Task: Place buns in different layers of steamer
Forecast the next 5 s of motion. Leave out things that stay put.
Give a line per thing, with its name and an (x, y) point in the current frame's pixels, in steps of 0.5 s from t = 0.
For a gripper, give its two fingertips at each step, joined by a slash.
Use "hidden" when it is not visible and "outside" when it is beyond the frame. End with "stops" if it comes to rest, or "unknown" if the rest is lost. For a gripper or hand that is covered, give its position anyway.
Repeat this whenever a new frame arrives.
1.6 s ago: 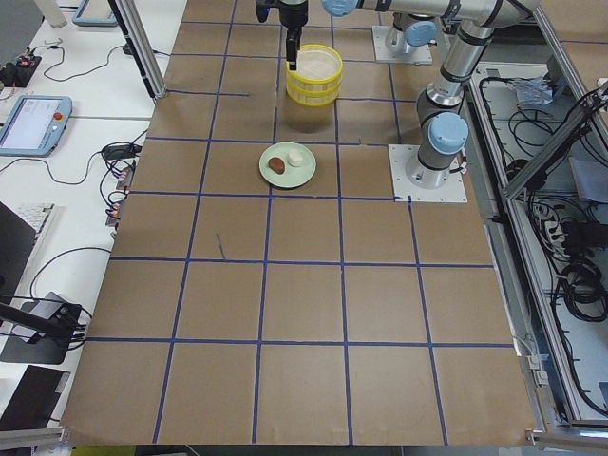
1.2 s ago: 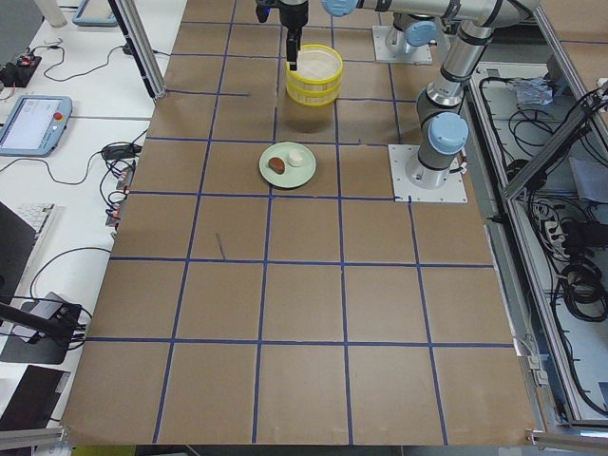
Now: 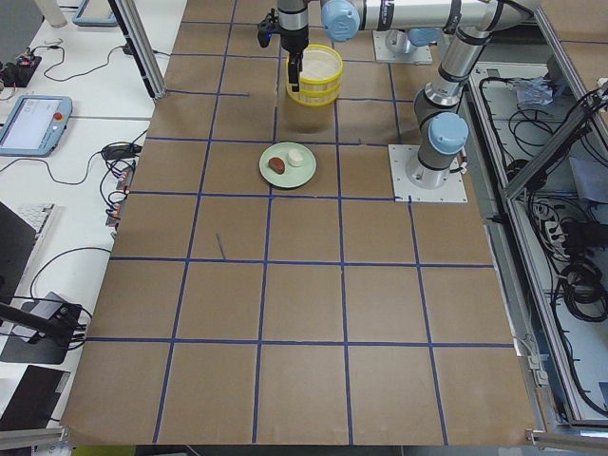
yellow steamer layer: (314, 68) (314, 68) (314, 68) (314, 67) (310, 48) (307, 29) (304, 12) (304, 6) (304, 1) stops
robot's left gripper: (296, 93)/(299, 75) (291, 122)/(294, 102) (292, 128)/(294, 109) (291, 129)/(294, 109) (291, 128)/(293, 109) (290, 129)/(293, 109) (287, 135)/(290, 116) (270, 158)/(270, 140) (281, 168)/(275, 151) (293, 164)/(283, 149) (296, 163)/(287, 151)
robot's right gripper: (304, 21)/(307, 7) (314, 46)/(315, 32) (316, 54)/(316, 40) (316, 55)/(316, 48) (316, 50)/(316, 49) (314, 38)/(314, 37) (306, 4)/(306, 3) outside outside stops

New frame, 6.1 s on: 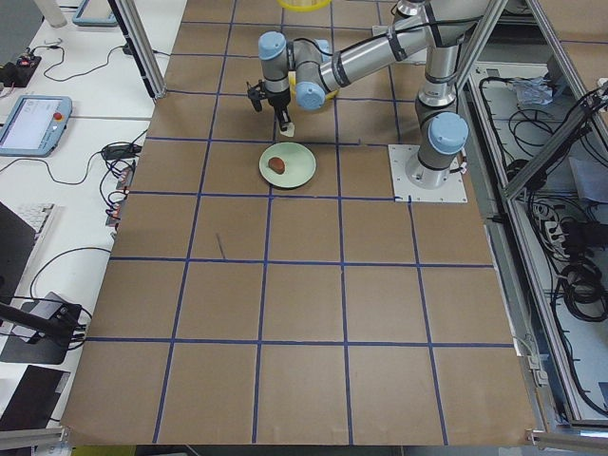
white bun: (287, 128) (302, 100) (313, 79) (313, 81) hidden hidden hidden hidden hidden hidden hidden
yellow steamer layer: (304, 0) (304, 0) (304, 0) (306, 2) (306, 20) (307, 42) (310, 57) (311, 59) (312, 61) stops
robot's left gripper: (285, 127)/(284, 125) (303, 83)/(302, 81) (314, 74)/(313, 70) (300, 88)/(296, 74) (276, 124)/(274, 109) (262, 152)/(264, 136) (262, 159)/(263, 142) stops
robot's right gripper: outside outside outside outside outside (314, 28)/(315, 27) (318, 43)/(318, 42) (318, 46)/(319, 45) stops

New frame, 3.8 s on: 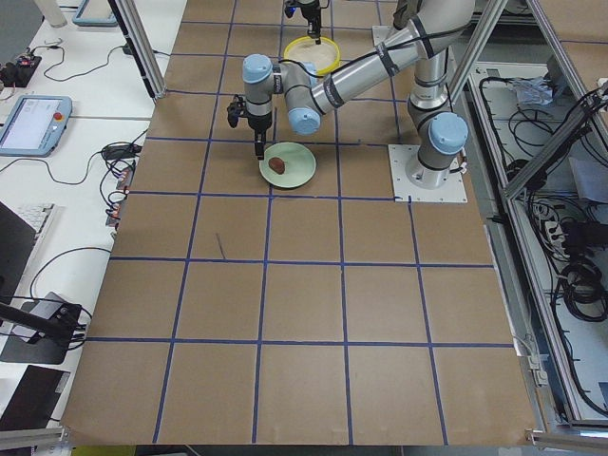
brown bun: (276, 165) (276, 165) (276, 165) (276, 165) (276, 165) (276, 165) (276, 164) (275, 160) (274, 156) (281, 131) (293, 89)
robot's left gripper: (262, 160)/(263, 142) (262, 160)/(263, 142) (262, 160)/(263, 142) (261, 160)/(263, 142) (253, 151)/(256, 133) (256, 152)/(260, 133) (272, 165)/(275, 147) (277, 172)/(279, 156) (276, 168)/(278, 161) (274, 143)/(274, 141) (289, 82)/(289, 80)
robot's right gripper: (318, 46)/(319, 45) (320, 47)/(320, 46) (321, 48)/(321, 47) (318, 48)/(319, 42) (307, 30)/(310, 16) outside outside stops

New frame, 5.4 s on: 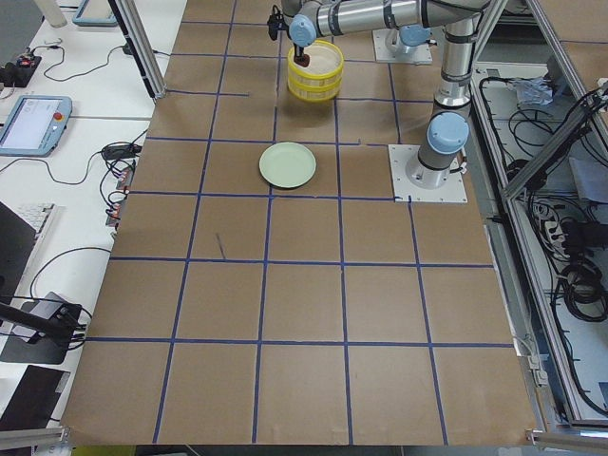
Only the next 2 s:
brown bun: (302, 59) (309, 59) (316, 60) stops
robot's left gripper: (305, 58)/(305, 56) (314, 56)/(313, 50) (303, 63)/(302, 46) (292, 71)/(291, 52) (285, 76)/(287, 59)

